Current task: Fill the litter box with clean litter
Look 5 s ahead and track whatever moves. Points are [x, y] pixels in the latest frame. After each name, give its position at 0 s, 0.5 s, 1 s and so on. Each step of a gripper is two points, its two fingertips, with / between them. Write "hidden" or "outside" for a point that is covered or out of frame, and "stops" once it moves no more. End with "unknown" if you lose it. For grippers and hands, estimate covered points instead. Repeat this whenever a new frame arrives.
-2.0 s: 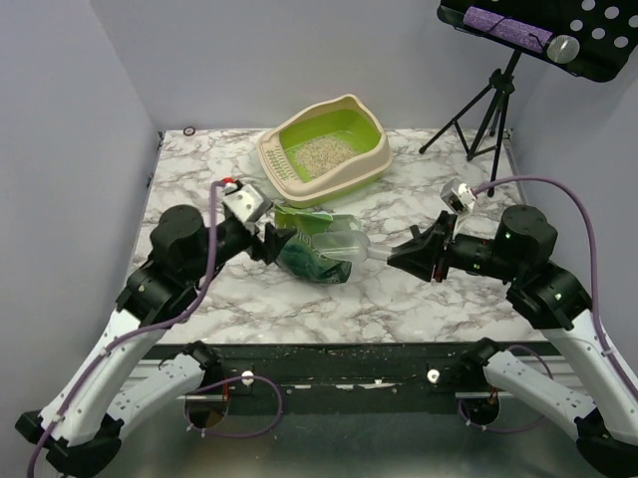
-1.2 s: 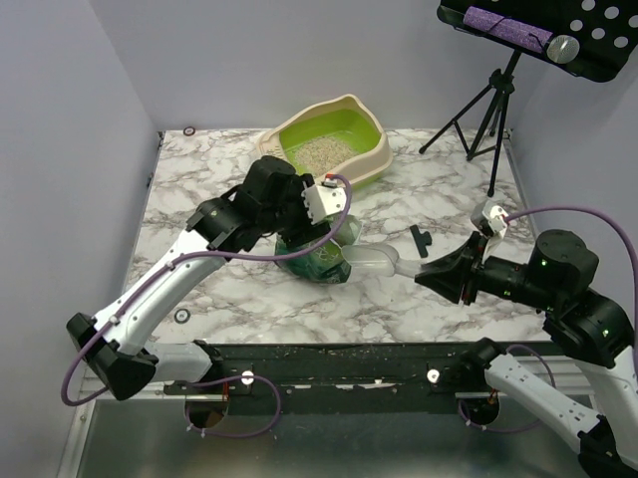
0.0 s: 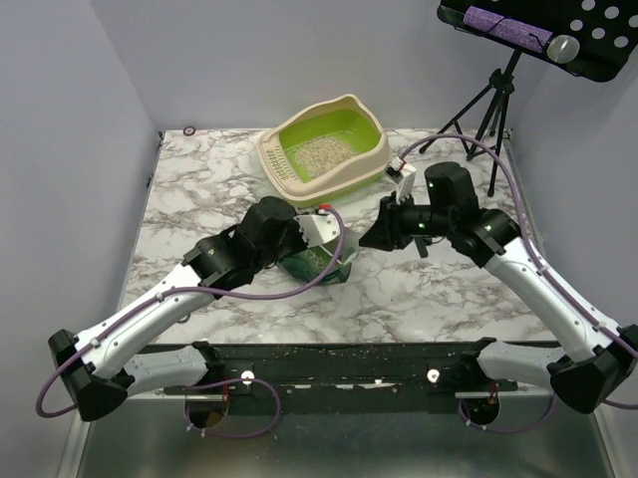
green litter bag: [316, 251] [276, 272] [289, 274] [295, 276] [298, 278] [292, 277] stops
clear plastic scoop: [340, 245] [302, 253] [312, 263] [313, 269] [310, 273] [301, 271] [300, 269] [318, 268] [336, 268] [348, 270] [352, 268]
robot's left gripper: [296, 226]/[296, 226] [251, 234]/[251, 234] [276, 243]/[276, 243] [295, 252]/[295, 252] [298, 257]/[298, 257] [288, 255]/[288, 255] [285, 252]/[285, 252] [293, 254]/[293, 254] [294, 257]/[294, 257] [295, 257]/[295, 257] [291, 252]/[291, 252]
robot's right gripper: [360, 242]/[365, 239] [318, 244]/[322, 242] [327, 252]/[332, 249] [332, 259]/[337, 257] [319, 270]/[323, 269] [305, 270]/[307, 270] [320, 259]/[321, 260] [347, 259]/[347, 261] [368, 269]/[368, 270] [380, 275]/[380, 277] [386, 278]/[386, 280]

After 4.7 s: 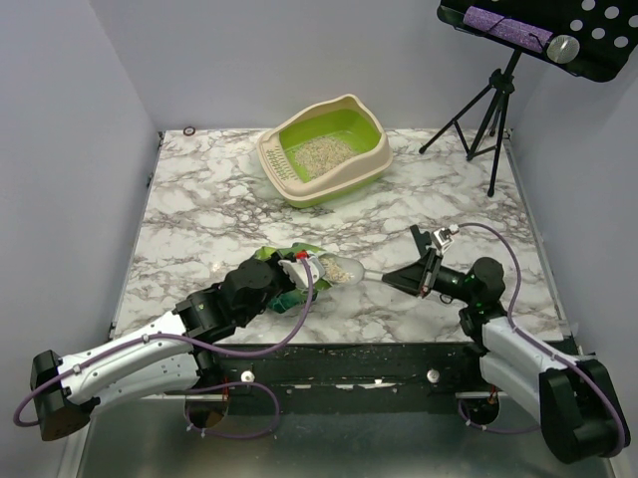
green and beige litter box: [324, 151] [324, 151] [324, 151] [324, 151] [324, 151] [324, 151] [324, 151] [325, 152] [335, 164] [351, 183] [361, 191]
clear plastic scoop: [351, 271] [353, 267] [356, 260] [360, 227] [353, 156] [348, 124] [346, 133] [344, 147] [353, 164] [372, 181] [385, 186]
robot's left gripper: [294, 255]/[294, 255] [290, 251]/[290, 251] [284, 246]/[284, 246] [283, 245]/[283, 245] [284, 246]/[284, 246] [284, 246]/[284, 246] [284, 246]/[284, 246] [285, 247]/[285, 247] stops
robot's right gripper: [383, 277]/[383, 279] [388, 278]/[387, 280] [393, 269]/[392, 272] [398, 242]/[396, 245] [386, 170]/[384, 174] [367, 127]/[369, 130] [362, 127]/[368, 128] [350, 154]/[356, 152] [357, 164]/[363, 161] [383, 203]/[390, 200] [395, 191]/[403, 189]

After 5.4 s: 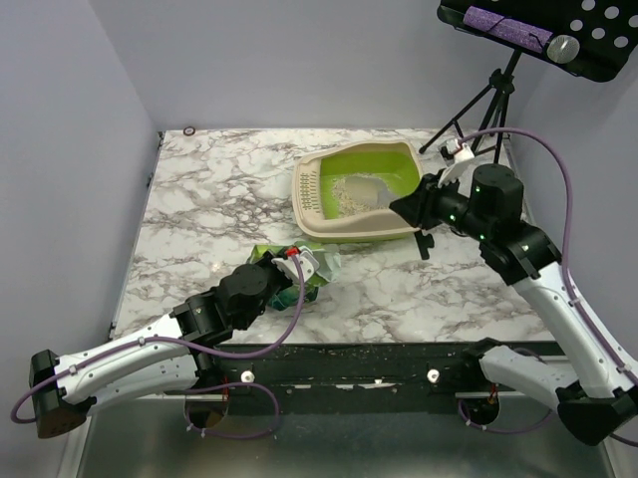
clear plastic scoop: [371, 193] [359, 217] [348, 241] [337, 264] [324, 266] [312, 268] [303, 269] [305, 267] [306, 266] [321, 266] [336, 267]
robot's right gripper: [392, 203]/[399, 201] [390, 247]/[395, 244] [386, 264]/[390, 261] [364, 264]/[368, 262] [329, 261]/[335, 260] [311, 270]/[315, 270] [299, 269]/[301, 270] [309, 266]/[310, 268] [329, 263]/[329, 266] [351, 267]/[351, 271] [368, 266]/[367, 270]

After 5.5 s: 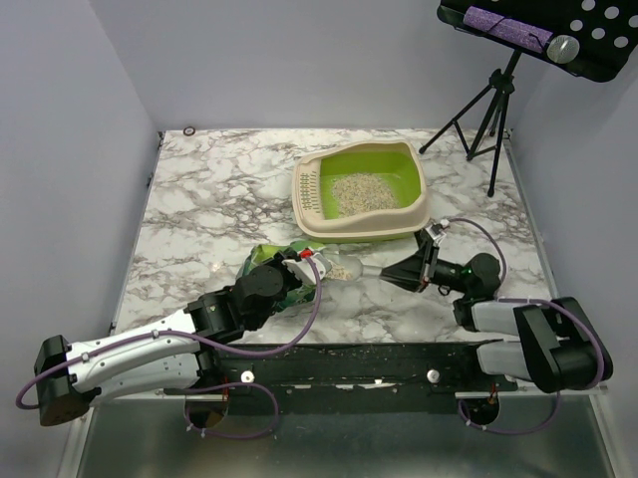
clear plastic scoop: [350, 268] [359, 268] [366, 243] [372, 219] [379, 202] [385, 186] [383, 181] [377, 190] [367, 229] [342, 256] [320, 262]
robot's right gripper: [383, 271]/[381, 274] [395, 274]/[393, 276] [404, 258]/[401, 260] [412, 207]/[408, 210] [414, 157]/[416, 160] [408, 184]/[413, 187] [391, 175]/[398, 174] [387, 187]/[395, 184] [392, 233]/[399, 230] [372, 254]/[376, 250] [338, 257]/[343, 254]

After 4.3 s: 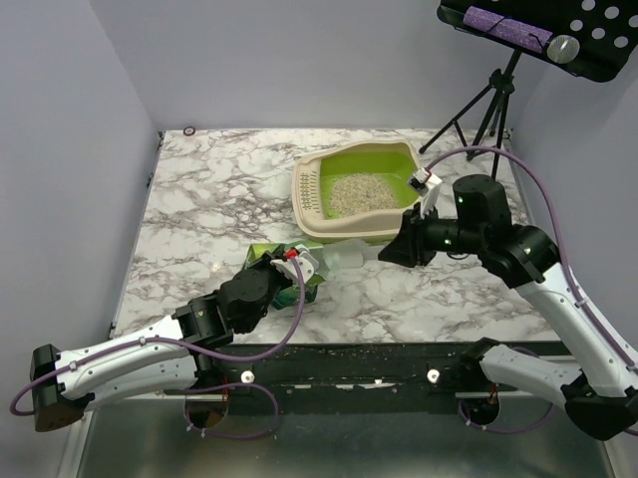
clear plastic scoop: [352, 254] [327, 260] [315, 266] [305, 270] [300, 272] [301, 270] [315, 268] [329, 267] [341, 268] [348, 267] [353, 264]
robot's right gripper: [379, 255]/[384, 251] [349, 254]/[353, 251] [317, 258]/[322, 255] [307, 274]/[311, 272] [309, 277]/[311, 277] [321, 269]/[321, 271] [343, 271]/[343, 274] [360, 272]/[359, 275] [373, 276]/[372, 279] [384, 275]/[382, 277] [390, 283]/[389, 284]

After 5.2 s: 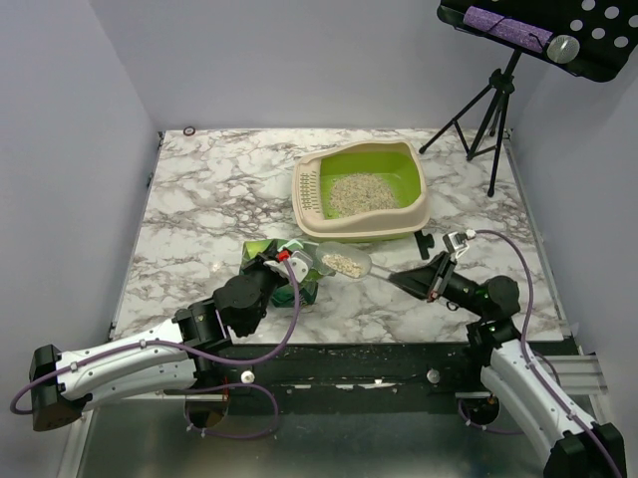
clear plastic scoop: [354, 263] [362, 199] [388, 182] [390, 187] hidden hidden hidden [477, 251] hidden hidden [501, 249]
robot's left gripper: [277, 241]/[277, 241] [276, 241]/[276, 241] [275, 241]/[275, 241] [276, 241]/[276, 241] [276, 241]/[276, 241] [277, 242]/[277, 242] [278, 243]/[278, 243] [278, 243]/[278, 243] [279, 243]/[279, 243] [273, 242]/[273, 242] [259, 242]/[259, 242]
robot's right gripper: [391, 274]/[389, 275] [393, 216]/[394, 218] [402, 190]/[408, 192] [397, 186]/[405, 185] [413, 174]/[422, 172] [458, 203]/[467, 204] [455, 219]/[462, 222] [444, 225]/[456, 230] [441, 216]/[455, 221] [375, 227]/[387, 219] [341, 273]/[345, 254]

